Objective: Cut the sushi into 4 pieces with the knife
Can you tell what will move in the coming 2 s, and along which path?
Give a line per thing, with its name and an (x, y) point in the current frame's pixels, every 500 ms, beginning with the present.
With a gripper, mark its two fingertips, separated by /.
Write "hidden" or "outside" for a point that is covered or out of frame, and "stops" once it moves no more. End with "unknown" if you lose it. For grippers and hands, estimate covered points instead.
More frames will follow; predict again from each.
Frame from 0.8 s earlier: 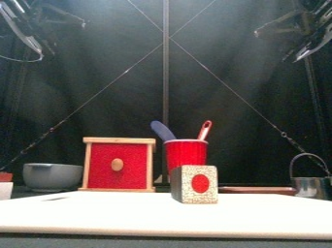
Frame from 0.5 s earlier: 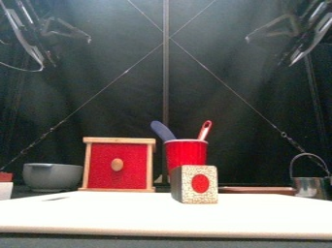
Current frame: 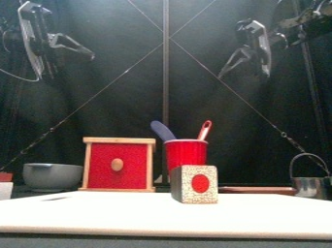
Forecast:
left gripper: (94, 56)/(92, 59) (93, 67)/(92, 69) (91, 65)/(90, 69) (86, 54)/(90, 71) (87, 60)/(91, 81)
right gripper: (218, 77)/(220, 79) (206, 89)/(214, 100) (200, 108)/(208, 120) (201, 126)/(207, 130) (200, 132)/(204, 134)

